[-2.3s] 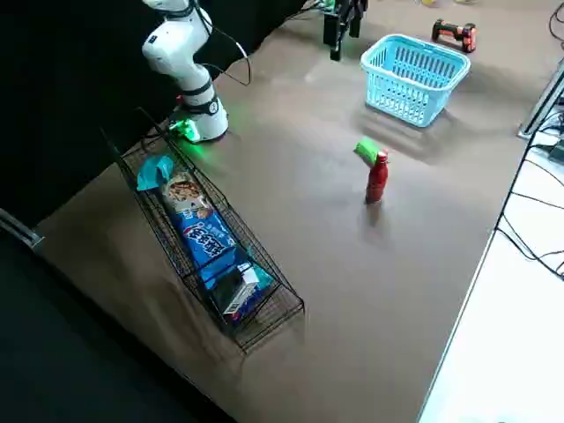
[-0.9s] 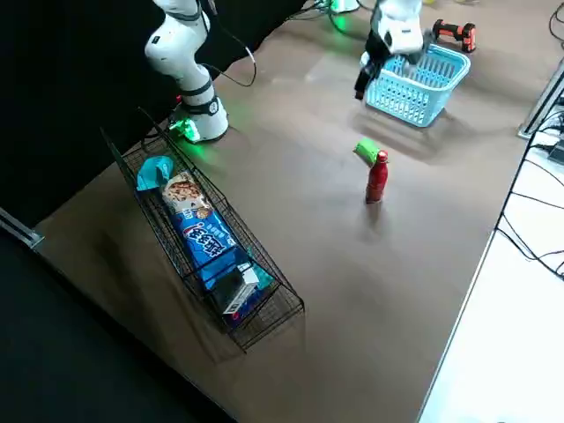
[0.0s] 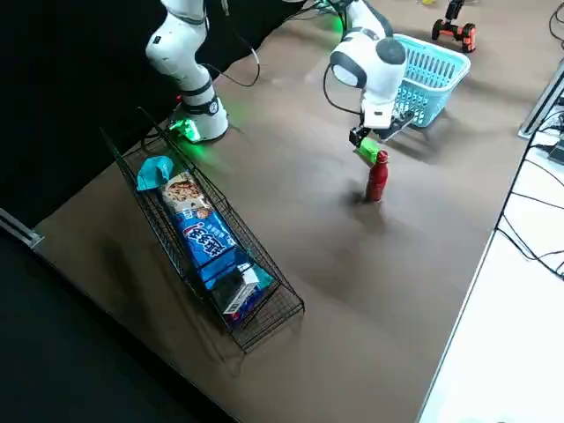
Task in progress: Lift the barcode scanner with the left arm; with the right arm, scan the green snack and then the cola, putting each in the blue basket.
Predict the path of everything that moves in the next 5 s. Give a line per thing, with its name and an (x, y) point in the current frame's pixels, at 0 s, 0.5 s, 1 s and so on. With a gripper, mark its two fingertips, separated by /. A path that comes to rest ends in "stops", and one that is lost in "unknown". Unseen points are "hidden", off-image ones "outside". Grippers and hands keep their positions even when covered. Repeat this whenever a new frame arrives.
green snack packet: (368, 152) (368, 152) (369, 151) (376, 148) (382, 145) (395, 127) (414, 93) (427, 58) (433, 38) (437, 22) (439, 17)
black and orange barcode scanner: (455, 34) (455, 34) (455, 34) (457, 30) (460, 26) (466, 17) (474, 5) hidden hidden hidden hidden
left gripper: (355, 145)/(368, 136) (359, 150)/(369, 141) (363, 154)/(372, 146) (369, 149)/(376, 141) (375, 144)/(381, 137) (386, 125)/(391, 119) (402, 91)/(408, 84) (413, 56)/(418, 50) (418, 37)/(424, 31) (422, 22)/(428, 16) (424, 17)/(430, 12)
right gripper: (448, 23)/(455, 18) (446, 30)/(453, 24) (445, 37)/(452, 29) (448, 33)/(454, 25) (450, 29)/(456, 22) (455, 21)/(461, 14) (463, 10)/(468, 3) outside outside outside outside

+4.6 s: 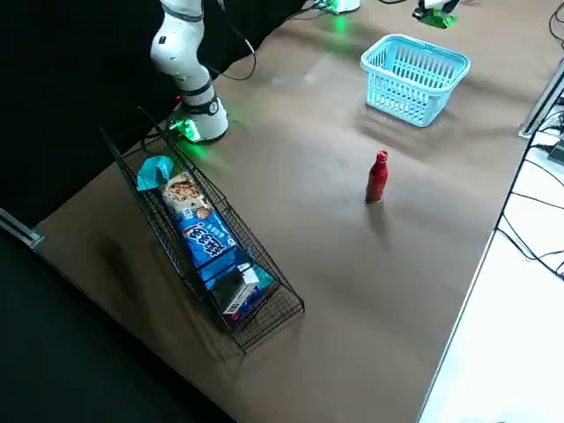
green snack packet: (438, 18) (439, 17) (441, 15) (439, 18) (431, 33) hidden hidden hidden hidden hidden hidden
left gripper: (423, 18)/(429, 13) (424, 17)/(430, 11) (425, 15)/(431, 9) (424, 18)/(430, 13) (419, 33)/(425, 28) (415, 48)/(420, 41) (412, 63)/(414, 53) (408, 79)/(407, 67) (400, 115)/(398, 103) (391, 150)/(389, 139) (387, 160)/(385, 150)

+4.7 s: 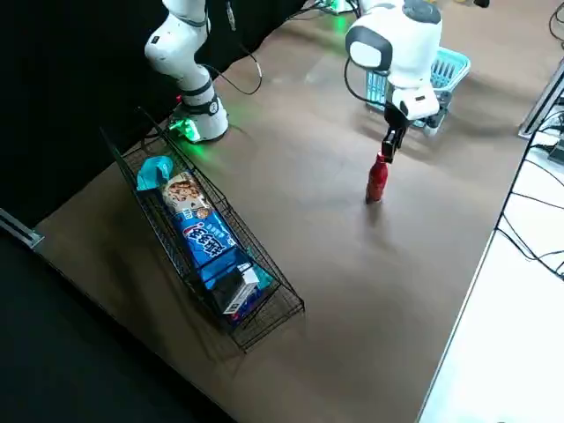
red cola bottle: (377, 178) (377, 174) (377, 170) (377, 163) (386, 104) (395, 44) (405, 13) (412, 6) (413, 10) (414, 14) (408, 32)
black and orange barcode scanner: (479, 1) (479, 1) (479, 1) (479, 2) hidden hidden hidden (437, 1) (454, 1) (472, 2) (475, 12)
left gripper: (389, 162)/(386, 151) (386, 159)/(384, 149) (383, 157)/(382, 148) (380, 150)/(380, 142) (390, 90)/(389, 82) (399, 30)/(398, 23) outside outside outside outside outside

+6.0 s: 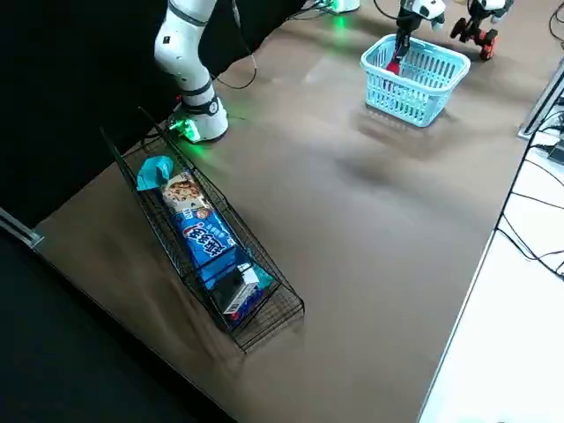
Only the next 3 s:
left gripper: (397, 62)/(397, 55) (401, 61)/(401, 51) (404, 60)/(405, 48) (399, 72)/(403, 57) (389, 92)/(397, 73) (375, 82)/(384, 62) (361, 72)/(372, 52)

